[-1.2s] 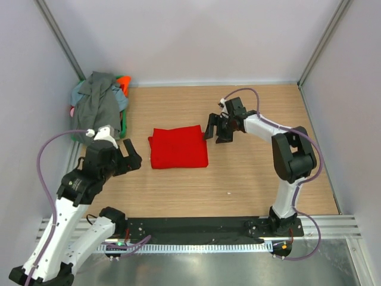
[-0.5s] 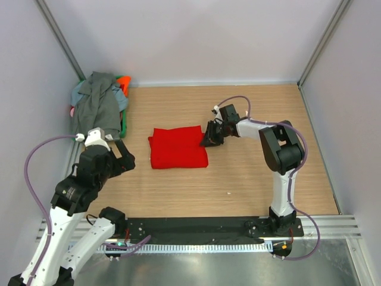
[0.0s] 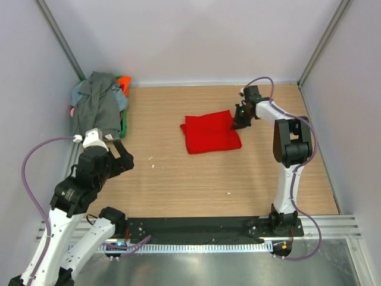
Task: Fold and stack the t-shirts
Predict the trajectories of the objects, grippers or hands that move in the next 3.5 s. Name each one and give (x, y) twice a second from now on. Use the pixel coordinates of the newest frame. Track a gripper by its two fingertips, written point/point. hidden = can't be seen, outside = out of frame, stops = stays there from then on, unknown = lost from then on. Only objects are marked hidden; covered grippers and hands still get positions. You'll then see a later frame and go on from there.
folded red t-shirt: (211, 133) (243, 117) (263, 107) (273, 102) (277, 100) stops
robot's right gripper: (233, 129)/(233, 129) (262, 111)/(262, 111) (286, 104)/(287, 104) (293, 95)/(294, 95) (297, 92)/(313, 92) (241, 79)/(264, 84) (182, 194)/(200, 183) (185, 201)/(203, 190)

